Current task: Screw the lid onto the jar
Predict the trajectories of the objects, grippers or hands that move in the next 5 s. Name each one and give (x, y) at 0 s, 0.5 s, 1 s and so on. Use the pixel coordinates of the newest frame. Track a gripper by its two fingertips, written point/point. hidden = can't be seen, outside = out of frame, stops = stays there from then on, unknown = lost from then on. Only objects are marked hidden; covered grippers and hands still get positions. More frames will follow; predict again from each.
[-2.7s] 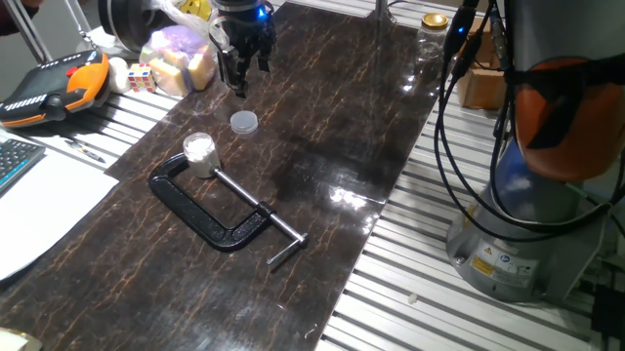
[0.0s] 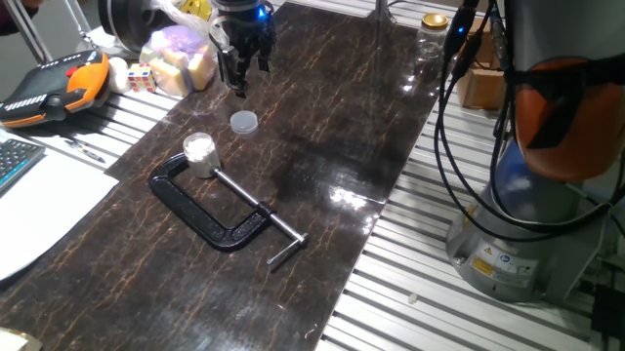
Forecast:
black robot gripper: (242, 97)/(266, 71) (246, 94)/(261, 79) (250, 91)/(256, 86) (252, 91)/(256, 88) (252, 94)/(256, 91) (251, 98)/(255, 96) (247, 103)/(251, 100) (250, 104)/(254, 101) (255, 103)/(259, 100) stops

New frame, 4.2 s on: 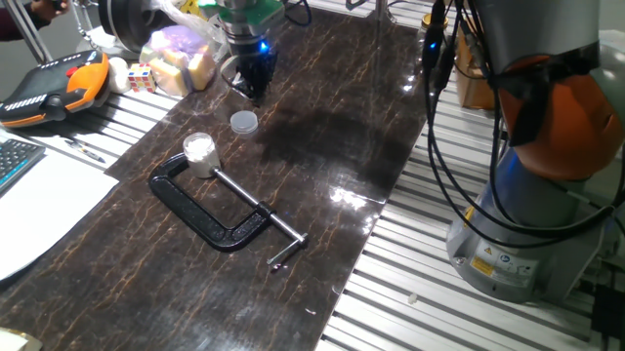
black robot gripper: (257, 103)/(261, 100) (256, 104)/(260, 101) (255, 104)/(259, 101) (253, 109)/(262, 101) (251, 113)/(262, 101) (247, 118)/(262, 101) (244, 118)/(261, 99) (241, 120)/(259, 101) (239, 124)/(258, 104) (236, 127)/(257, 107) (235, 129)/(258, 110)

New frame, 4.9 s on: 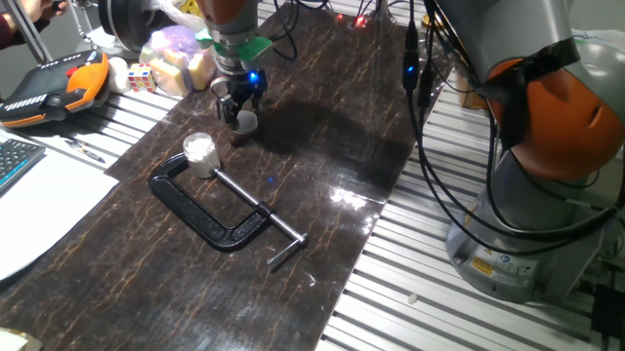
translucent round plastic lid: (244, 122) (244, 122) (244, 122) (244, 122) (244, 122) (245, 121) (244, 118) (240, 113) (233, 112) (227, 112) (222, 113)
black robot gripper: (235, 129)/(258, 109) (235, 132)/(258, 111) (234, 132)/(256, 112) (233, 133)/(256, 113) (234, 133)/(255, 114) (236, 132)/(255, 113) (235, 129)/(253, 110) (229, 123)/(248, 103) (222, 122)/(241, 101) (215, 123)/(235, 101) (210, 124)/(229, 102)

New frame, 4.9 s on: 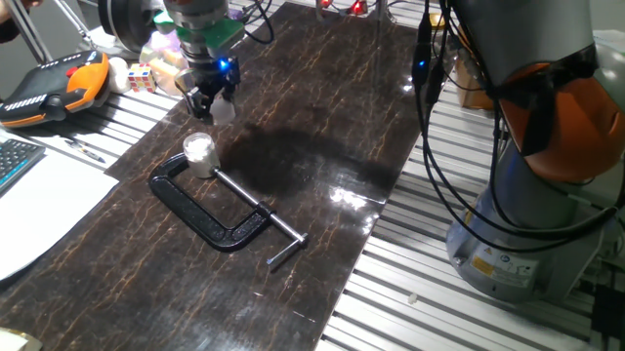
translucent round plastic lid: (222, 113) (221, 114) (220, 116) (215, 118) (205, 124) (199, 132) (196, 135) stops
black robot gripper: (210, 124)/(229, 101) (209, 125)/(229, 102) (208, 126)/(228, 103) (203, 129)/(223, 105) (193, 138)/(214, 113) (186, 147)/(208, 120) (184, 150)/(205, 124) stops

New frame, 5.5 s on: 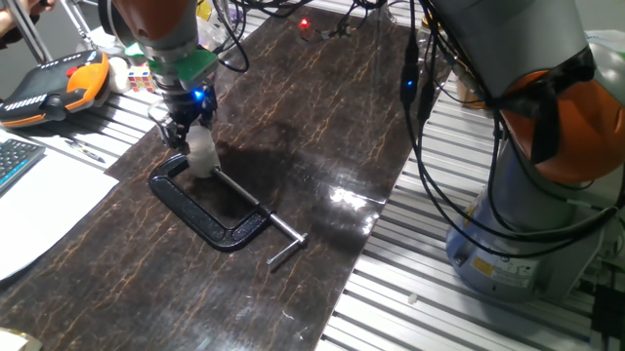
black robot gripper: (186, 154)/(208, 129) (186, 154)/(208, 129) (186, 154)/(208, 129) (186, 154)/(209, 129) (187, 152)/(211, 128) (191, 148)/(214, 125) (197, 145)/(219, 123) (203, 145)/(223, 124) stops

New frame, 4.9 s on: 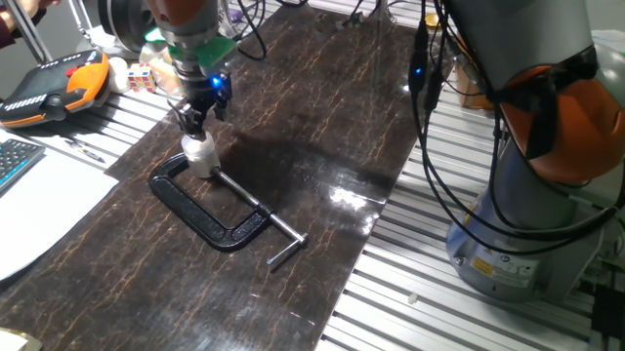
black robot gripper: (202, 140)/(222, 120) (200, 140)/(220, 120) (199, 140)/(219, 121) (196, 145)/(217, 124) (192, 150)/(215, 127) (188, 154)/(214, 131) stops

